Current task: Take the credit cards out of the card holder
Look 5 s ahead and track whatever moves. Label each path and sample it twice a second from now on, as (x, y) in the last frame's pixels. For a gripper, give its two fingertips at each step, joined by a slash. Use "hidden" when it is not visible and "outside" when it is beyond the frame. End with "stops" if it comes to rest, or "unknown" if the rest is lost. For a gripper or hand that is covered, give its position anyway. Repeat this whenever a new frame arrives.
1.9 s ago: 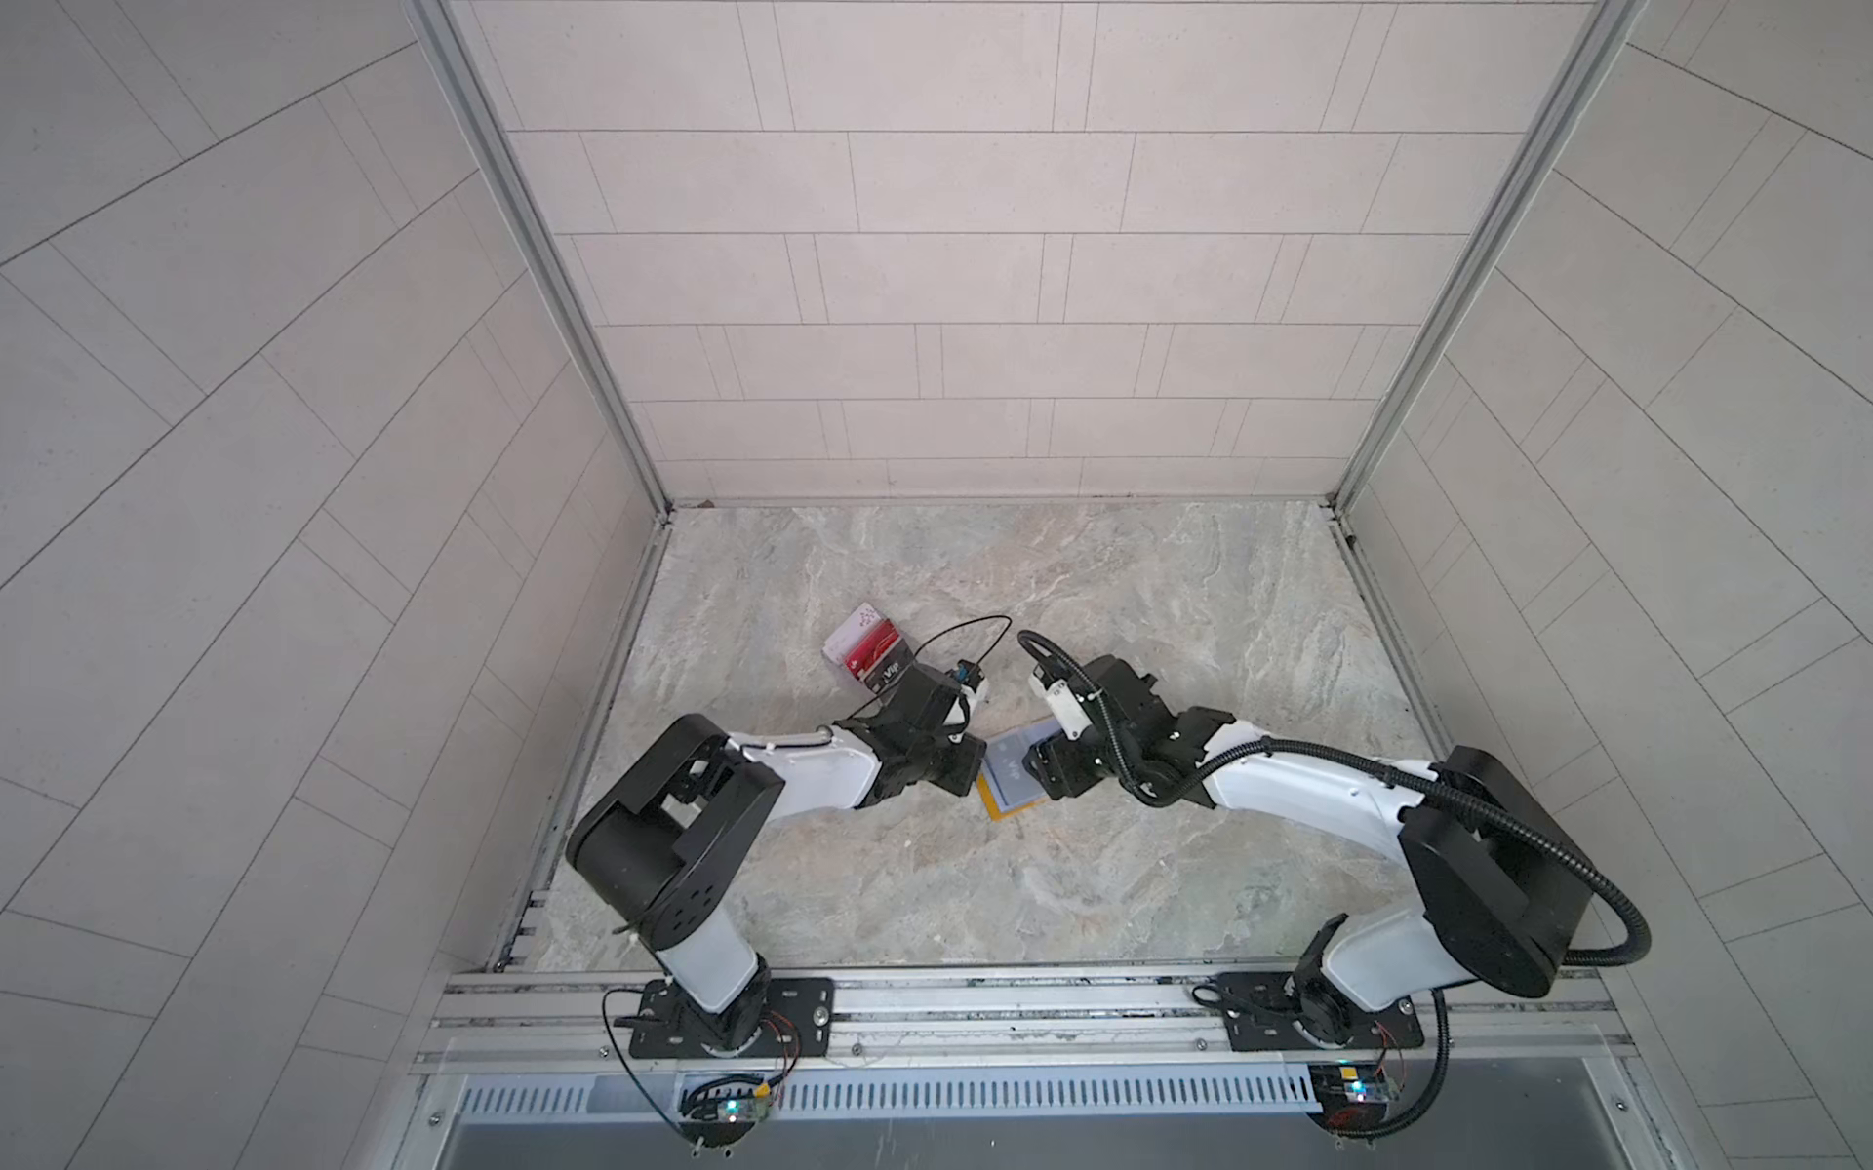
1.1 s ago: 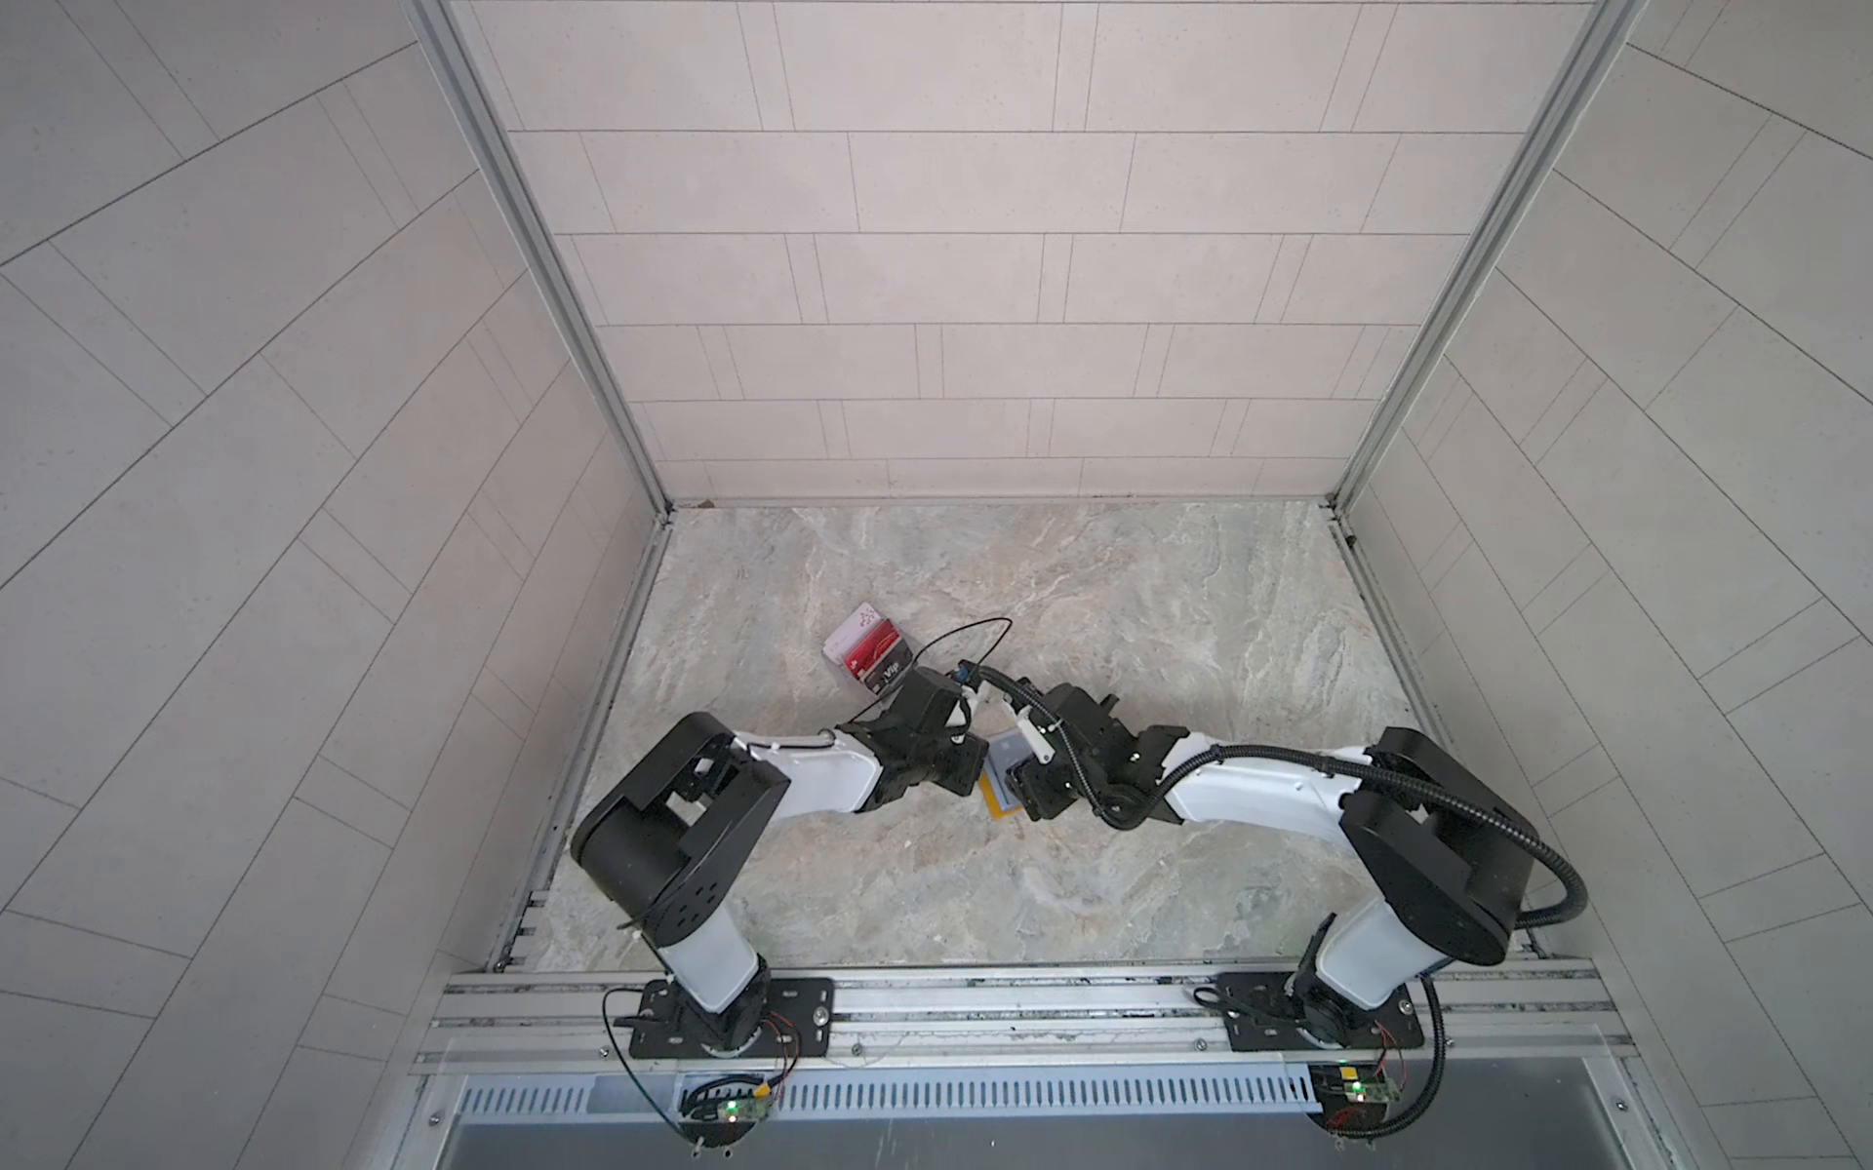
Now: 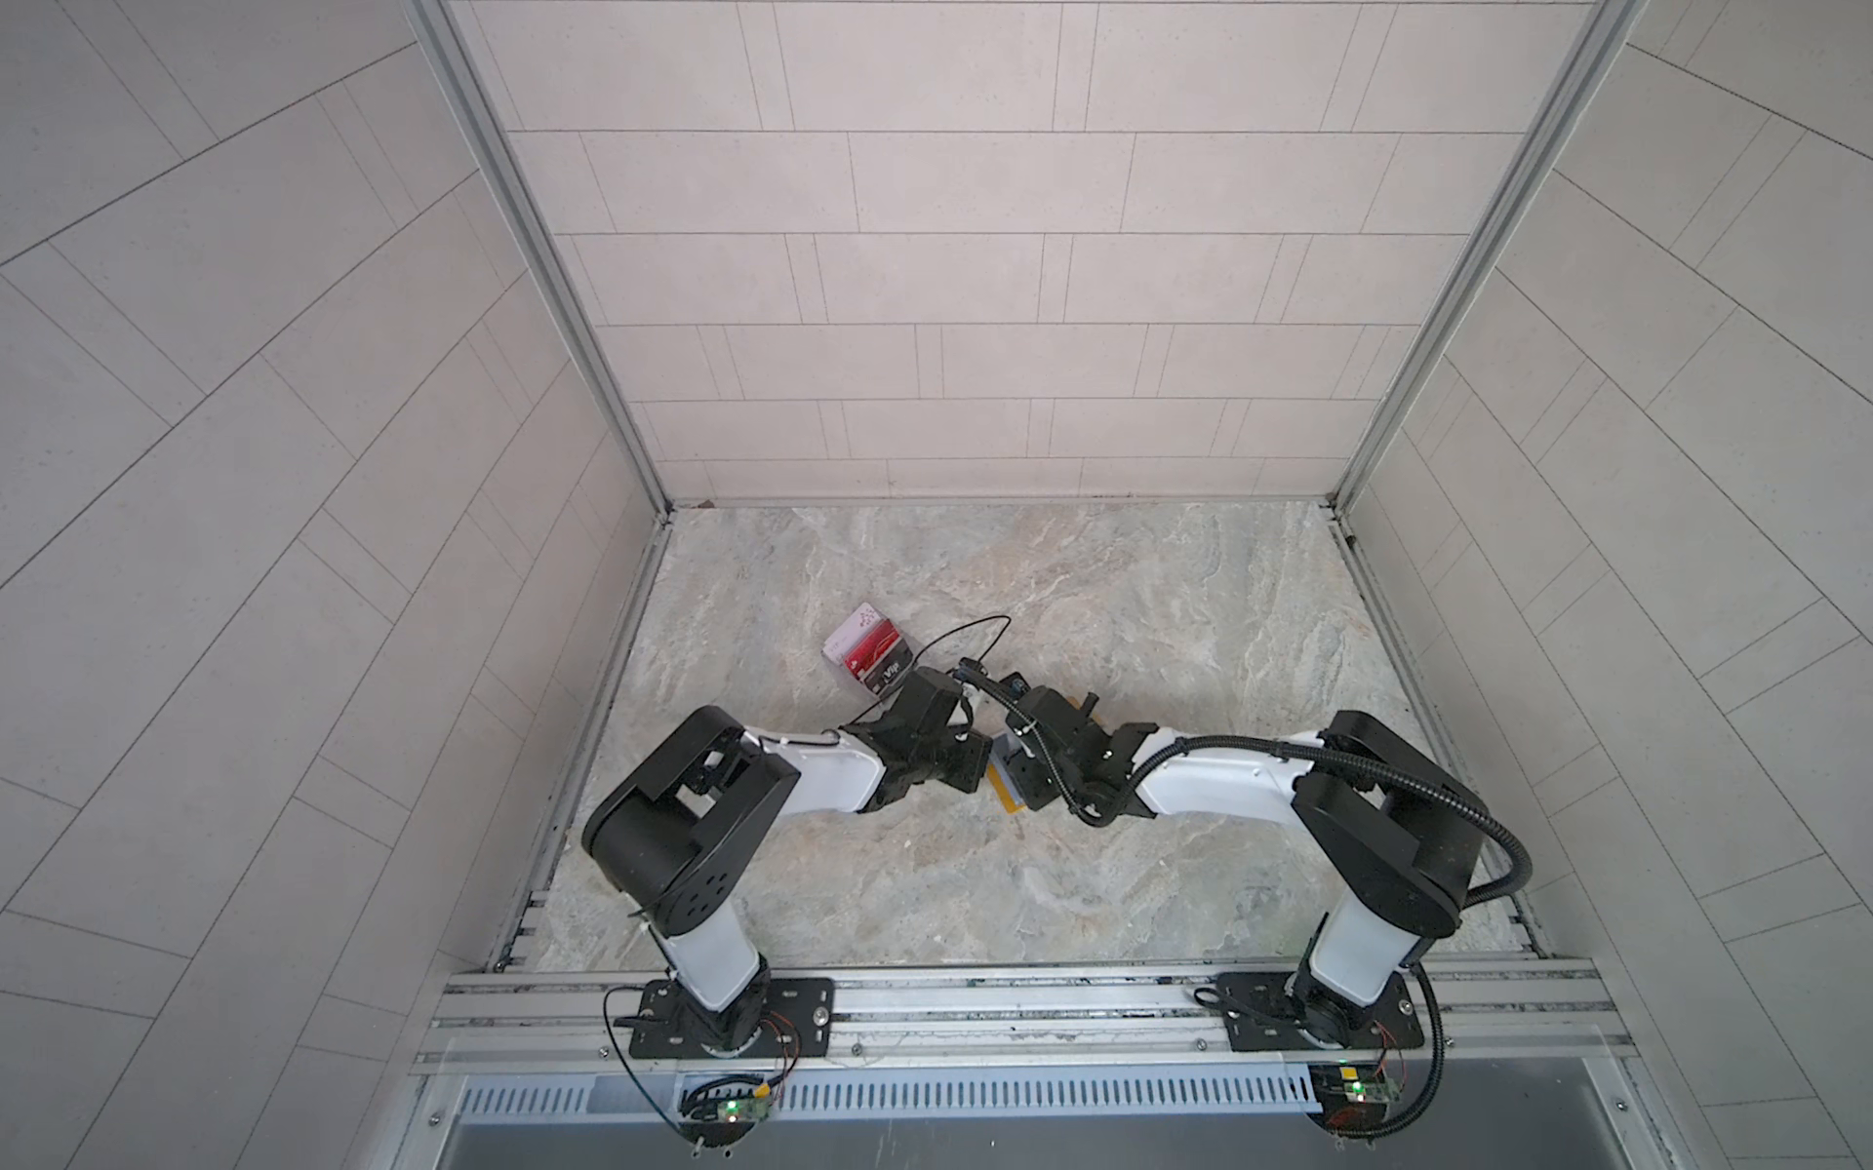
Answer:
right gripper: (1010, 766)/(1033, 804) (1017, 757)/(1040, 795) (1040, 741)/(1060, 779) (1061, 729)/(1080, 769) (1075, 722)/(1092, 763) (1076, 720)/(1094, 761) (1081, 722)/(1097, 763) (1088, 732)/(1101, 773) (1090, 750)/(1102, 793) (1085, 745)/(1099, 787) (1056, 745)/(1071, 775)

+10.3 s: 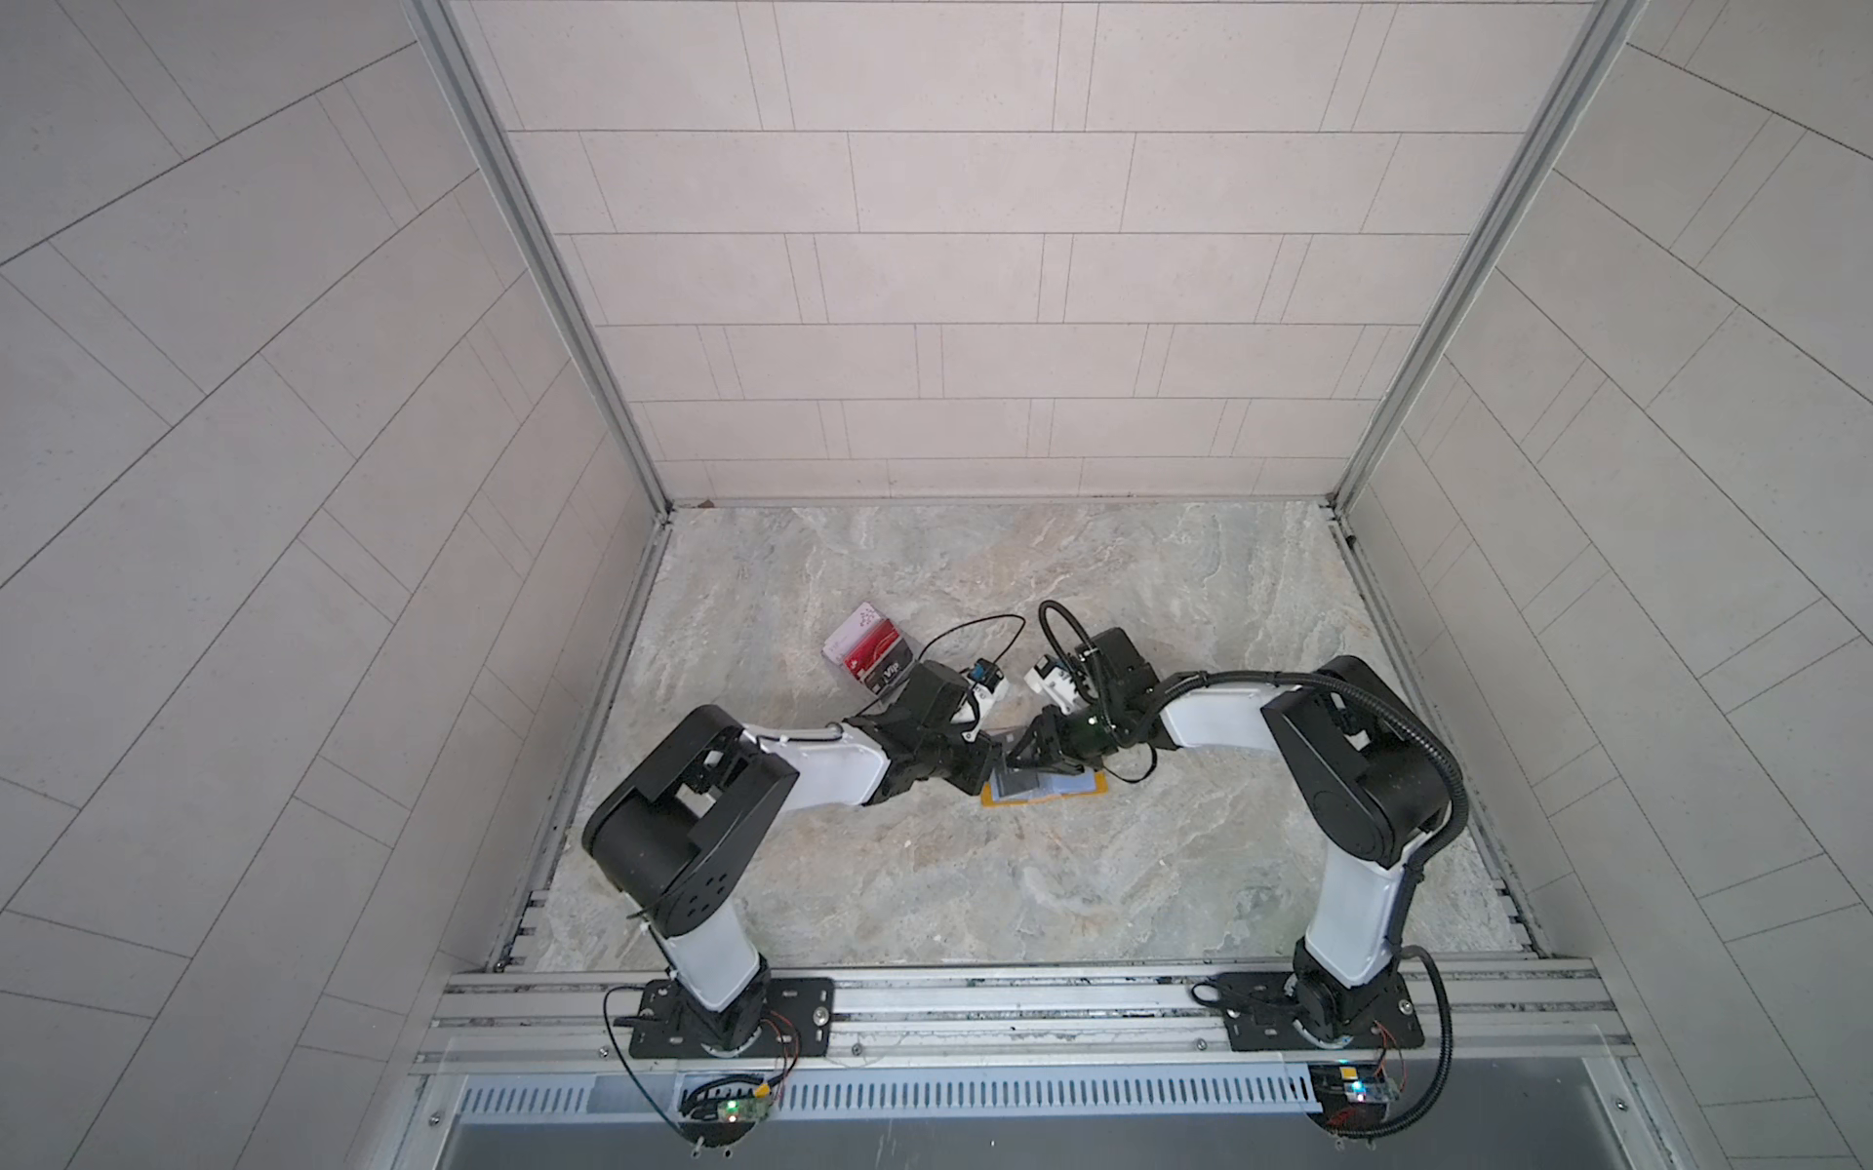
black VIP card: (1016, 763) (1022, 759) (1026, 751) (1030, 746) (1032, 745) (1042, 740) (1054, 739) (1067, 737) (1064, 743) (1053, 753) (1042, 763)
left gripper: (983, 784)/(978, 775) (987, 784)/(981, 775) (989, 784)/(983, 775) (989, 784)/(983, 775) (989, 784)/(983, 775) (989, 784)/(983, 775) (989, 784)/(983, 775) (987, 783)/(981, 774) (991, 773)/(990, 762) (1003, 759)/(1010, 745) (1016, 746)/(1030, 728)
right gripper: (1007, 758)/(1018, 766) (1011, 749)/(1023, 758) (1018, 739)/(1029, 748) (1027, 734)/(1036, 743) (1030, 733)/(1038, 742) (1042, 728)/(1051, 737) (1054, 726)/(1062, 735) (1068, 722)/(1077, 731) (1067, 727)/(1075, 736) (1054, 733)/(1063, 744) (1042, 740)/(1051, 752)

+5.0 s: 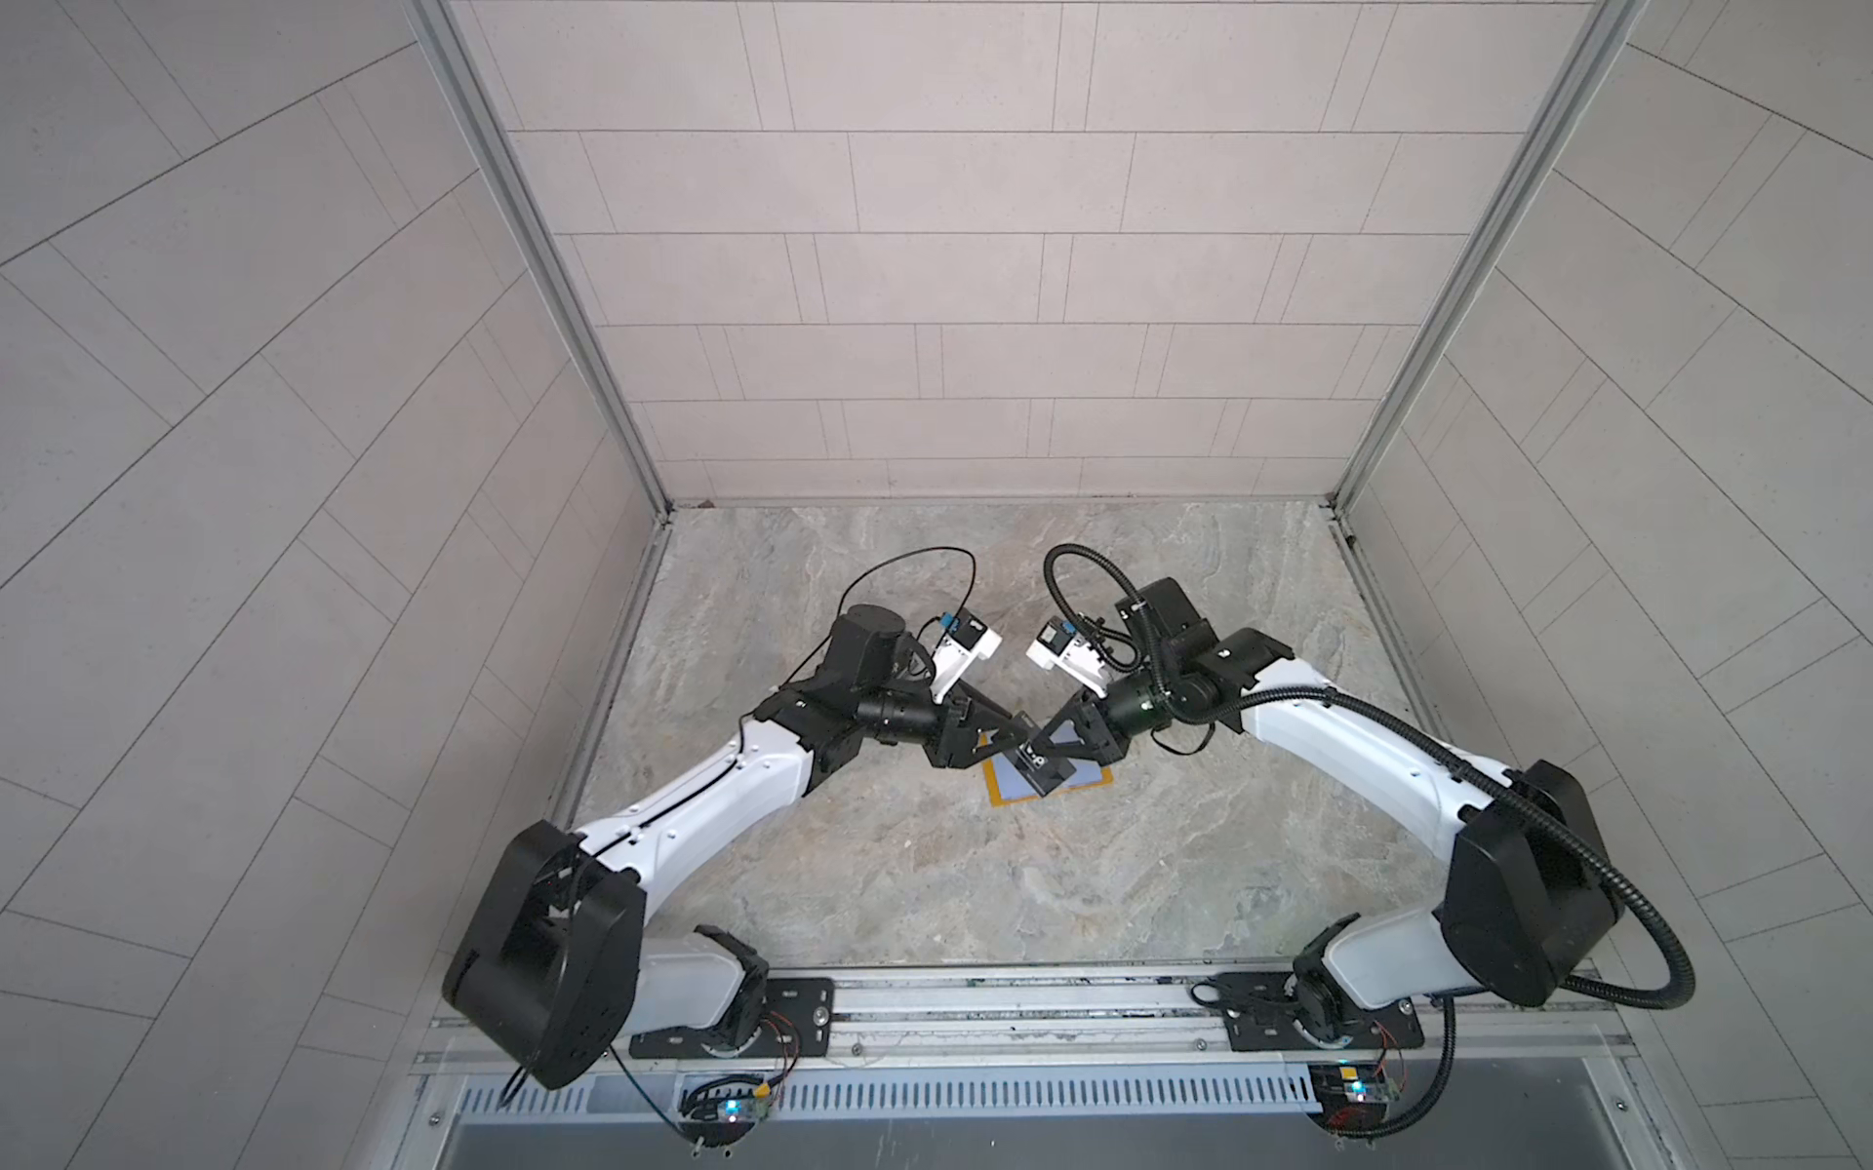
black VIP card: (1042, 763) (1039, 773) (1031, 755) (1021, 718) (1014, 665) (1007, 632) (1010, 623) (1013, 624) (1013, 627) (1016, 642) (1014, 702)
left gripper: (1016, 746)/(1030, 728) (1008, 753)/(1023, 741) (1000, 743)/(1013, 730) (990, 717)/(1001, 701) (979, 675)/(987, 657) (972, 644)/(979, 627) (975, 634)/(984, 620) (978, 632)/(986, 620) (980, 637)/(986, 624) (977, 662)/(980, 647) (971, 718)/(978, 705)
right gripper: (1042, 740)/(1051, 752) (1037, 752)/(1046, 764) (1044, 740)/(1046, 755) (1049, 709)/(1047, 726) (1043, 664)/(1043, 681) (1035, 639)/(1035, 653) (1033, 634)/(1033, 646) (1033, 632)/(1033, 644) (1034, 636)/(1034, 648) (1041, 649)/(1041, 661) (1040, 700)/(1042, 712)

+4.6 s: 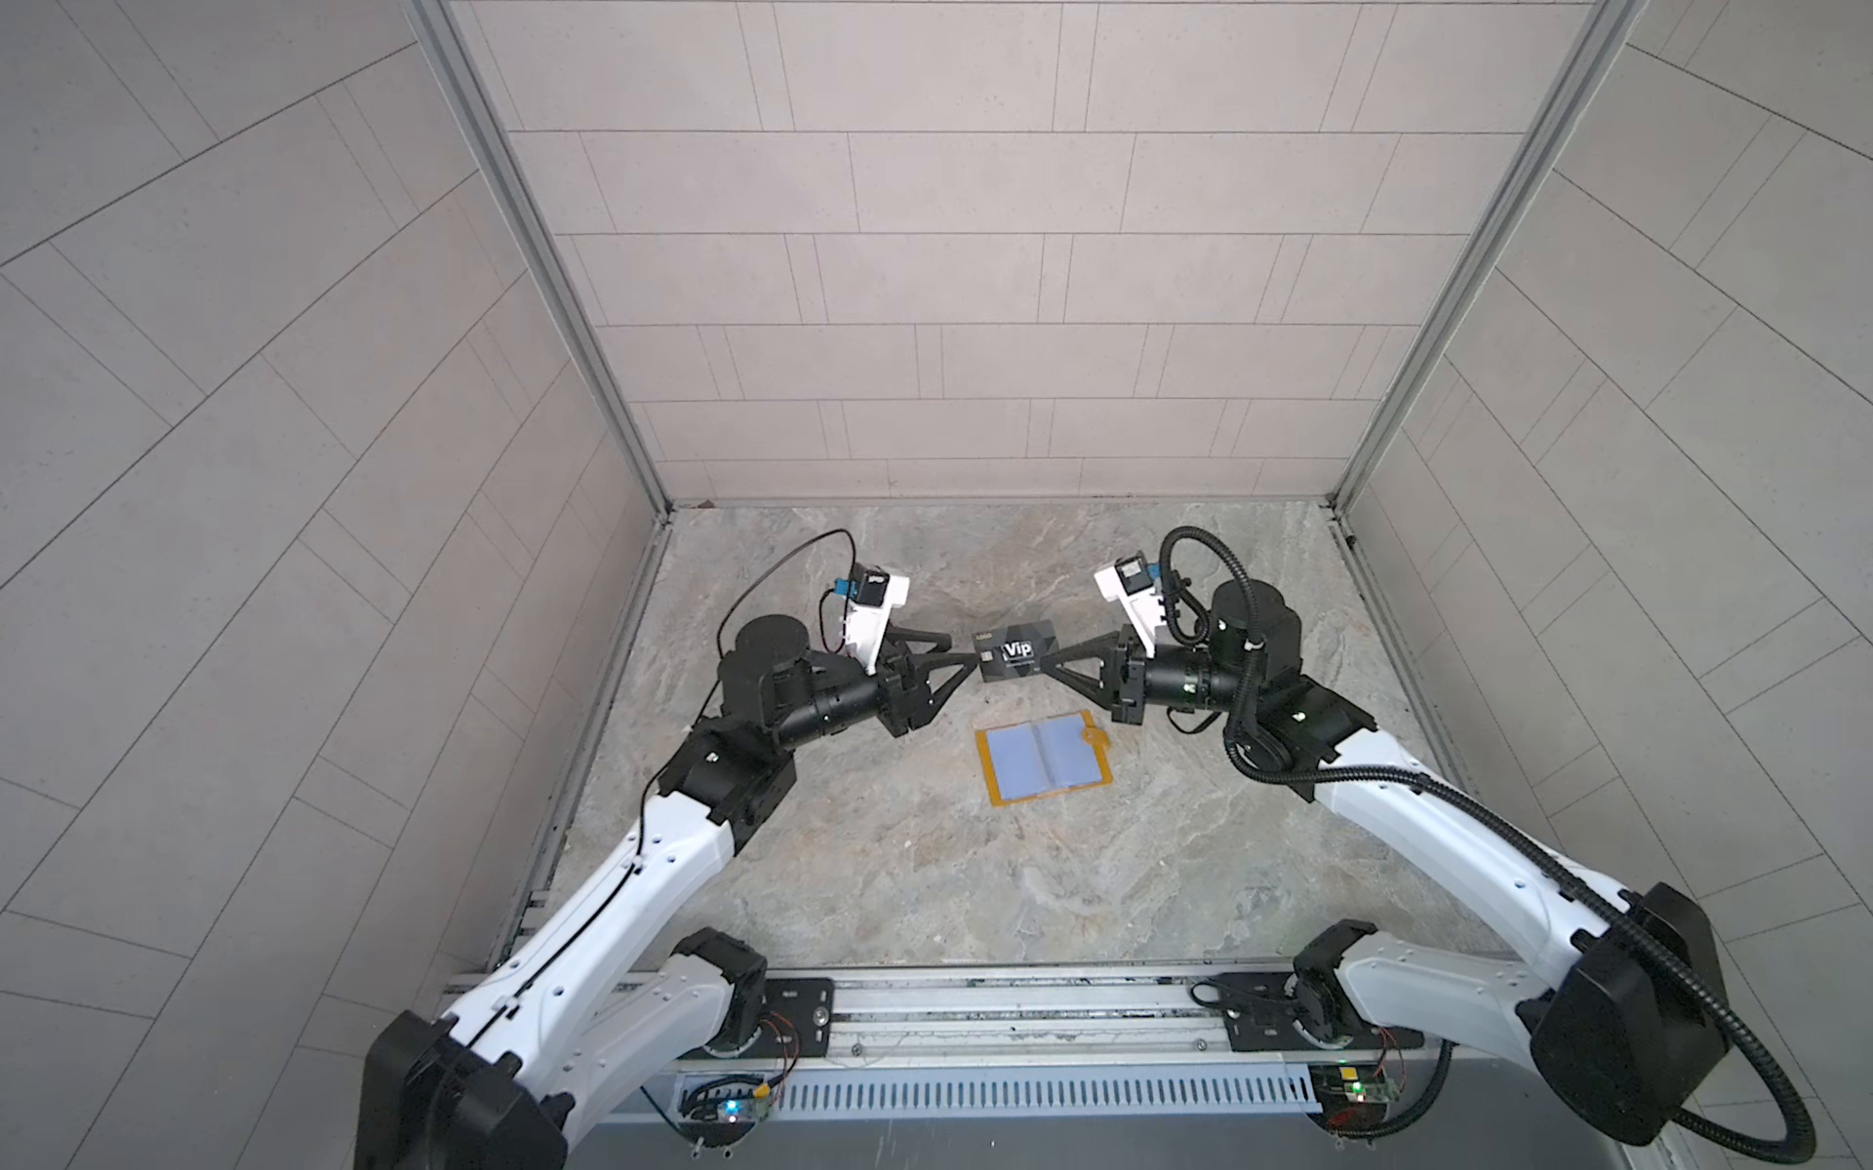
black VIP card: (1016, 649) (1013, 715) (998, 754) (993, 752) (985, 749) (981, 749) (973, 739) (939, 697) (903, 669) (888, 657) (887, 658)
left gripper: (975, 667)/(978, 652) (970, 730)/(978, 718) (969, 757)/(980, 745) (969, 760)/(983, 744) (971, 756)/(983, 741) (969, 752)/(979, 740) (959, 745)/(968, 733) (924, 706)/(933, 694) (890, 675)/(899, 663) (879, 660)/(888, 651) (878, 660)/(887, 652)
right gripper: (1042, 655)/(1042, 667) (1039, 711)/(1042, 723) (1027, 744)/(1033, 755) (1020, 742)/(1026, 752) (1012, 740)/(1017, 749) (1010, 738)/(1016, 749) (1003, 723)/(1011, 746) (1020, 724)/(1061, 751) (1059, 704)/(1098, 740) (1073, 694)/(1106, 735) (1076, 698)/(1109, 739)

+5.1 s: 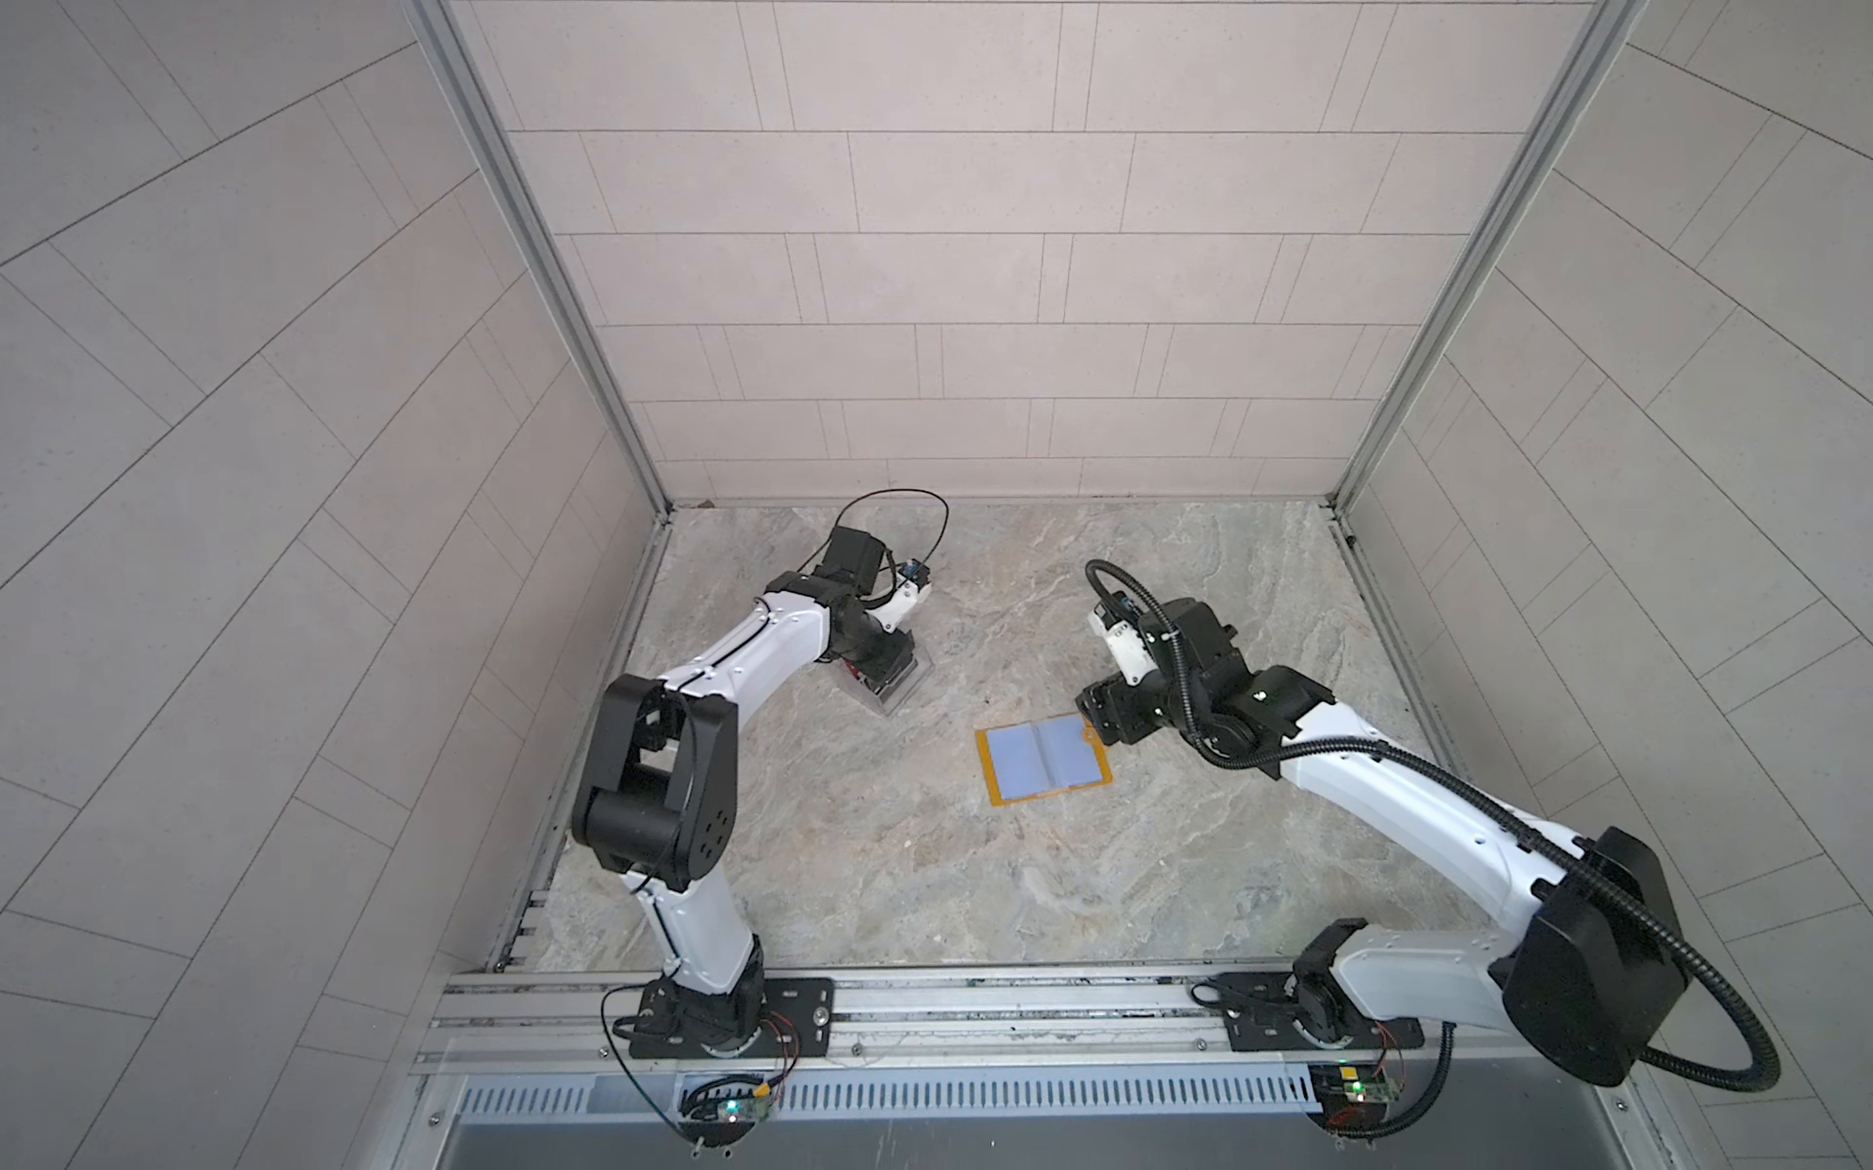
left gripper: (878, 661)/(887, 652) (878, 664)/(887, 655) (880, 666)/(889, 657) (881, 668)/(890, 658) (877, 673)/(895, 655) (873, 680)/(901, 652) (869, 686)/(900, 653) (847, 697)/(872, 660) (815, 725)/(833, 684) (803, 713)/(821, 662) (808, 710)/(825, 659)
right gripper: (1077, 699)/(1109, 740) (1080, 699)/(1109, 740) (1082, 701)/(1111, 742) (1084, 701)/(1114, 743) (1086, 699)/(1115, 743) (1086, 699)/(1115, 743) (1096, 691)/(1123, 735) (1148, 649)/(1158, 698) (1199, 666)/(1202, 711) stops

